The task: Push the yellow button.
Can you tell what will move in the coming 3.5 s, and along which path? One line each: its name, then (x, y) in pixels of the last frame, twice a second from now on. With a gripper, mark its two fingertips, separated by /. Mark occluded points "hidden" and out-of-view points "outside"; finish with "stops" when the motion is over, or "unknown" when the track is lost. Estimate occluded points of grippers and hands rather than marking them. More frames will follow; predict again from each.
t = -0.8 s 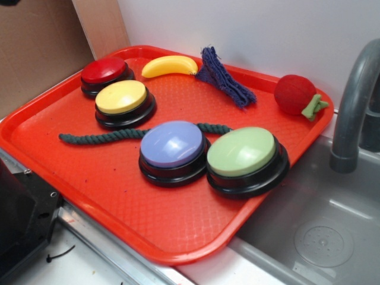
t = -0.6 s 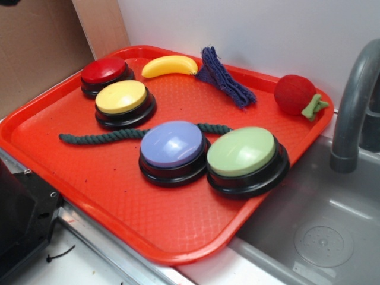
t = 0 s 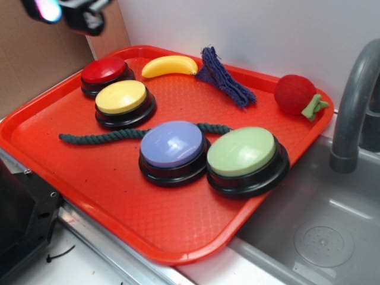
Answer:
robot's right gripper: (60, 24)/(95, 33) (102, 66)/(134, 75) (106, 81)/(137, 90) (109, 84)/(139, 93) (105, 73)/(136, 82) (99, 61)/(130, 69) (94, 52)/(125, 59) (87, 47)/(119, 54)

